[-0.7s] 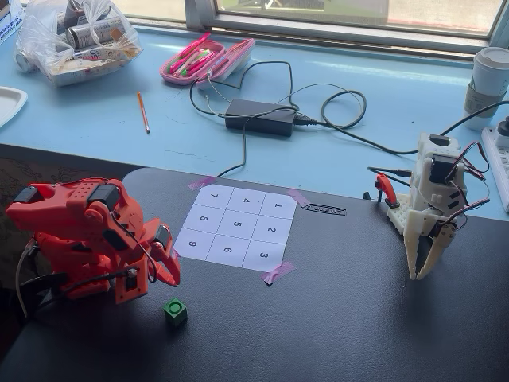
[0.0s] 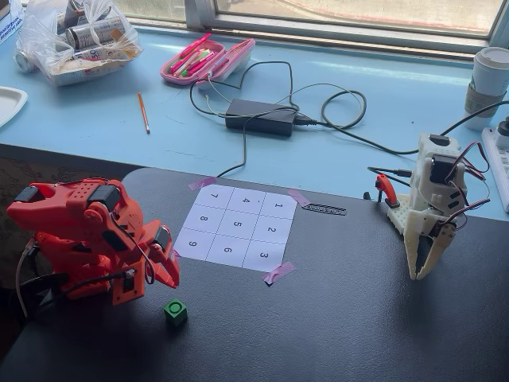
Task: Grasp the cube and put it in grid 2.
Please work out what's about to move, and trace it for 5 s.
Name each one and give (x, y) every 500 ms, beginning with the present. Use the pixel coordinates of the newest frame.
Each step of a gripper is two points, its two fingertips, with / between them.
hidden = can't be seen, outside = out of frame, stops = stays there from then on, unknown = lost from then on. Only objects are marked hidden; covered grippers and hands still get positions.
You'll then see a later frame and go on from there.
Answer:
green cube: (176, 312) (176, 312) (176, 312) (176, 312) (176, 312) (176, 312) (176, 312) (176, 312) (174, 313) (170, 306) (213, 261)
left gripper: (177, 286)/(174, 288) (177, 286)/(174, 288) (177, 286)/(174, 288) (186, 290)/(170, 286) (194, 294)/(166, 285) (200, 303)/(161, 288) (195, 316)/(158, 298) (192, 321)/(157, 301) (185, 322)/(163, 307) (176, 316)/(162, 302) (222, 270)/(205, 259)

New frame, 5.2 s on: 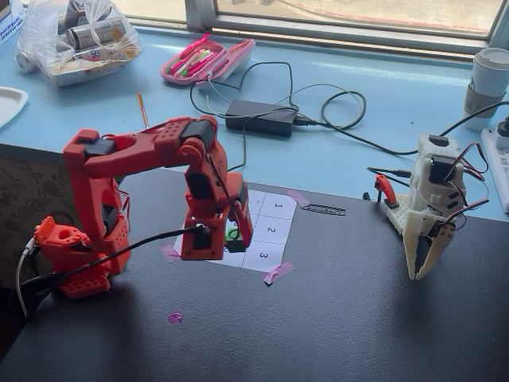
green cube: (235, 240) hidden (262, 213) (264, 223) (266, 231) (266, 229) (264, 226) stops
left gripper: (247, 247)/(227, 239) (268, 215)/(250, 211) (274, 211)/(257, 209) (274, 226)/(257, 224) (275, 235)/(258, 233) (276, 232)/(258, 232) (279, 230)/(254, 231) (292, 190)/(256, 196) (277, 187)/(243, 195) (240, 225)/(215, 232) (203, 263)/(187, 268)

